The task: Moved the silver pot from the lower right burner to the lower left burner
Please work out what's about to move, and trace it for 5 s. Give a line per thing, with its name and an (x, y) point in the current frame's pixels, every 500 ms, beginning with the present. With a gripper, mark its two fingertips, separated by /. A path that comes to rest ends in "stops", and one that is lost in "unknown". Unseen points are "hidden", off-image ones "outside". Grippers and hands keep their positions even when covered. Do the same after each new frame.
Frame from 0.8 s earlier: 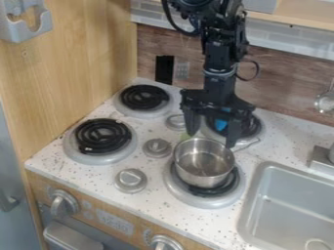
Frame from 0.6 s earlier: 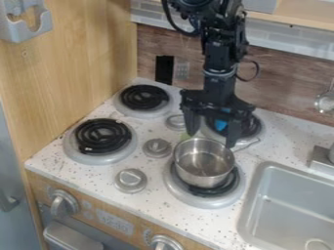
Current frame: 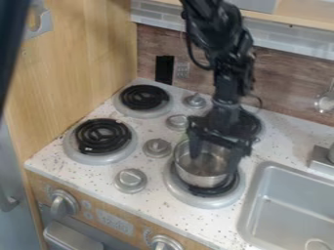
silver pot: (204, 162) (200, 159) (198, 158) (196, 162) (183, 160) (155, 150) (128, 141) (106, 132) (109, 126) stops
black robot gripper: (194, 158)/(230, 173) (201, 166)/(235, 185) (210, 173)/(231, 189) (214, 174)/(223, 185) (202, 169)/(210, 179) (175, 158)/(182, 167) (147, 147)/(154, 154) (125, 138)/(131, 144) (126, 134)/(133, 141) (121, 135)/(132, 142) (109, 105)/(138, 116)

